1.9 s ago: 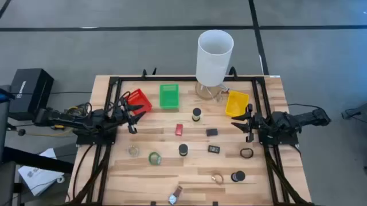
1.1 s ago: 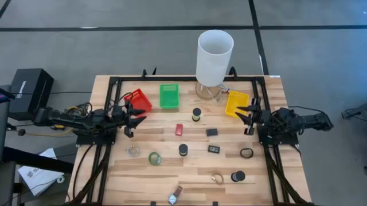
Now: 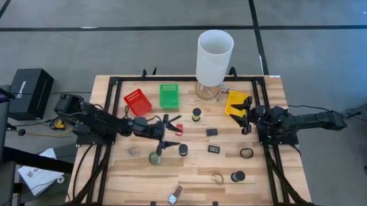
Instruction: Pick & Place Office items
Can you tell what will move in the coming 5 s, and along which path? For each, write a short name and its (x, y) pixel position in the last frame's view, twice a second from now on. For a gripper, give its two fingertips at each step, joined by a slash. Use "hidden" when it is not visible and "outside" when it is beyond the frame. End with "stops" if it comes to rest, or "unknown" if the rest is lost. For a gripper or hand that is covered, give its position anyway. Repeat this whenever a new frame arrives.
black spool with yellow thread: (183, 150) (183, 150) (183, 150) (183, 150) (184, 149) (183, 143) (182, 136) (180, 129) (164, 105) (147, 95) (138, 96)
robot's left gripper: (183, 132)/(181, 143) (187, 142)/(185, 153) (187, 143)/(186, 153) (187, 143)/(186, 153) (187, 142)/(186, 152) (187, 141)/(186, 151) (187, 142)/(186, 150) (181, 121)/(182, 129) (165, 97)/(168, 104) (145, 90)/(151, 95) (135, 91)/(141, 94)
robot's right gripper: (228, 115)/(229, 106) (215, 127)/(215, 119) (201, 130)/(202, 122) (198, 125)/(199, 117) (198, 122)/(200, 114) (198, 122)/(200, 114) (198, 122)/(200, 114) (198, 122)/(200, 114) (198, 124)/(199, 117) stops

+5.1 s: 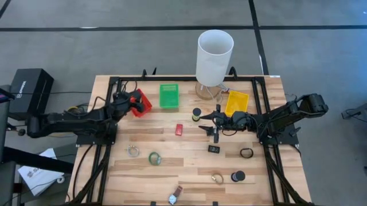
black spool with light green thread: (197, 114) (197, 114) (197, 114) (197, 114) (197, 114) (197, 114) (197, 114) (197, 114) (196, 114) (192, 113) (186, 113)
robot's left gripper: (134, 92)/(141, 95) (132, 92)/(139, 94) (133, 93)/(140, 95) (132, 92)/(141, 94) (139, 89)/(146, 93) (146, 93)/(150, 100) (146, 93)/(150, 100) (146, 93)/(150, 100) (148, 96)/(151, 104) (158, 104)/(160, 113) (174, 112)/(177, 121)
robot's right gripper: (198, 126)/(199, 118) (198, 121)/(200, 114) (196, 118)/(197, 110) (196, 121)/(197, 114) (196, 124)/(197, 116) (188, 116)/(192, 107) (191, 115)/(195, 106) (192, 115)/(196, 107) (192, 114)/(195, 107) (187, 111)/(190, 104) (179, 110)/(183, 102)

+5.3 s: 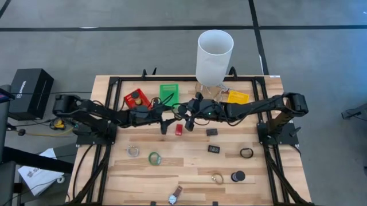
black spool with light green thread: (182, 113) (181, 113) (179, 114) (178, 116) (180, 121) stops
robot's left gripper: (175, 109)/(178, 119) (178, 108)/(180, 119) (179, 107)/(182, 117) (179, 107)/(181, 117) (179, 112)/(180, 118) (177, 113)/(178, 121) (175, 112)/(177, 120) (171, 112)/(173, 121) (172, 113)/(175, 122) (176, 116)/(178, 125) (176, 118)/(177, 126)
robot's right gripper: (177, 113)/(180, 105) (174, 114)/(176, 106) (172, 115)/(175, 107) (172, 115)/(175, 106) (180, 115)/(182, 109) (192, 120)/(195, 111) (190, 120)/(193, 111) (189, 120)/(192, 111) (187, 119)/(190, 110) stops

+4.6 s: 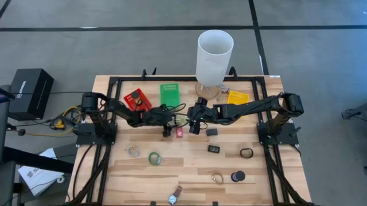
black spool with light green thread: (179, 119) (179, 119) (168, 117) (156, 116) (146, 110) (139, 106) (133, 106) stops
robot's left gripper: (176, 117)/(178, 126) (176, 118)/(177, 125) (176, 118)/(177, 125) (164, 114)/(165, 121) (143, 104)/(146, 112) (127, 104)/(129, 112) (125, 103)/(126, 110) (125, 101)/(126, 110) (125, 101)/(126, 109) (125, 98)/(128, 107) (141, 97)/(145, 107)
robot's right gripper: (186, 119)/(189, 110) (186, 120)/(189, 111) (186, 120)/(189, 111) (186, 120)/(189, 111) (185, 120)/(188, 111) (185, 128)/(187, 118) stops

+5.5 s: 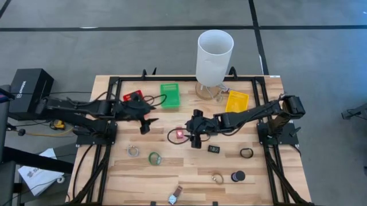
robot's left gripper: (156, 109)/(158, 118) (159, 114)/(161, 123) (160, 113)/(162, 122) (160, 113)/(162, 122) (160, 113)/(162, 122) (160, 113)/(162, 122) (160, 112)/(162, 122) (160, 113)/(162, 121) (161, 114)/(164, 121) (170, 122)/(173, 130) (168, 118)/(170, 127)
robot's right gripper: (185, 136)/(186, 125) (189, 143)/(189, 132) (182, 135)/(183, 126) (178, 137)/(176, 128) (183, 136)/(177, 128) (184, 136)/(176, 131) (185, 136)/(177, 131) (193, 138)/(187, 130) (201, 138)/(199, 128) (193, 137)/(190, 128) (184, 132)/(180, 122)

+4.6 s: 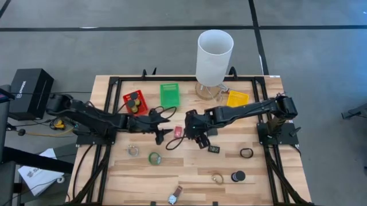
small red box: (178, 132) (178, 132) (178, 132) (178, 132) (175, 131) (173, 131) stops
robot's left gripper: (170, 121)/(173, 129) (167, 118)/(169, 127) (163, 116)/(164, 125) stops
robot's right gripper: (191, 137)/(187, 127) (183, 130)/(180, 120) (182, 135)/(177, 127) (182, 135)/(175, 130) (180, 135)/(172, 130) (180, 137)/(173, 131) (177, 134)/(171, 127) (174, 135)/(169, 128) (171, 134)/(166, 127) (172, 133)/(167, 126) (175, 134)/(170, 127)

